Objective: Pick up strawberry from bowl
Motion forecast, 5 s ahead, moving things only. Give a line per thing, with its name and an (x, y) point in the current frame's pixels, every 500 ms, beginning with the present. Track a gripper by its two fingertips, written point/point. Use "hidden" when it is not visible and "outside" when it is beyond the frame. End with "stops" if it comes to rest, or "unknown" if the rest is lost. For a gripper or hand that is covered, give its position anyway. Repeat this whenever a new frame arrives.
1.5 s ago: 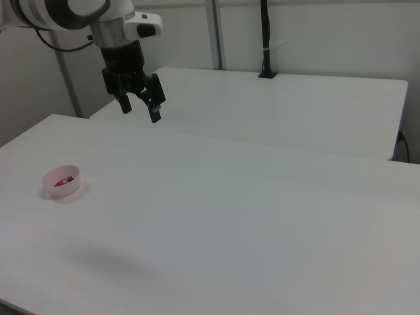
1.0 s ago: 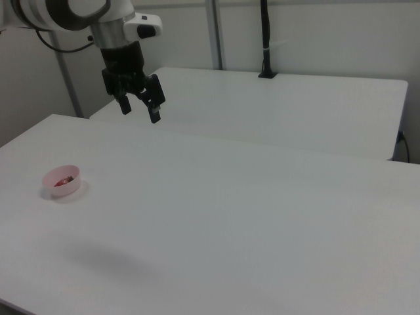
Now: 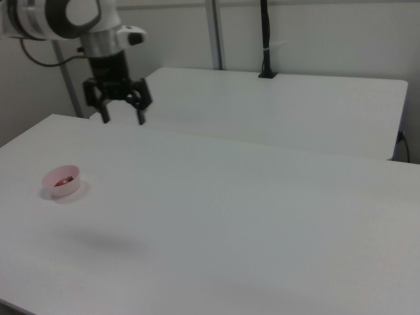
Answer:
gripper: (143, 124)/(110, 122) (88, 142)/(63, 139) (77, 164)/(58, 158) (71, 177)/(55, 168) (71, 185)/(57, 176) (69, 182)/(54, 173) (69, 177)/(54, 167) (68, 177)/(55, 168) (67, 181)/(54, 171) (65, 184)/(52, 175) (65, 187)/(53, 179)

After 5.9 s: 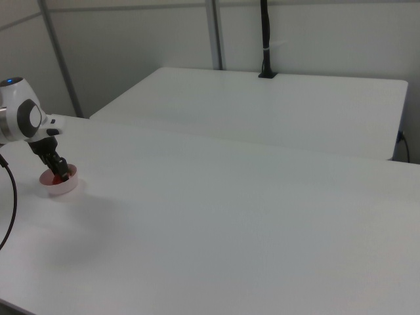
red strawberry: (61, 179) (63, 179) (63, 179) (63, 180) (64, 180) (62, 170) (64, 162) (126, 163) (183, 169) (205, 205) (217, 228)
gripper: (66, 180)/(59, 175) (67, 179)/(59, 174) (69, 180)/(57, 172) (69, 182)/(59, 176) (68, 181)/(61, 178) (66, 175)/(60, 172) (65, 161)/(58, 157) (108, 147)/(100, 145) (193, 171)/(182, 169) (221, 213)/(209, 211) (229, 228)/(214, 224)

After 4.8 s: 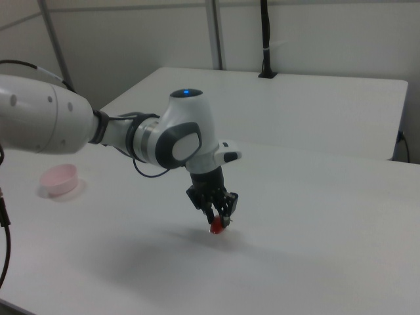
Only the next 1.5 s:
gripper: (226, 226)/(214, 223) (237, 213)/(210, 206) (200, 146)/(173, 137) (153, 112)/(130, 102)

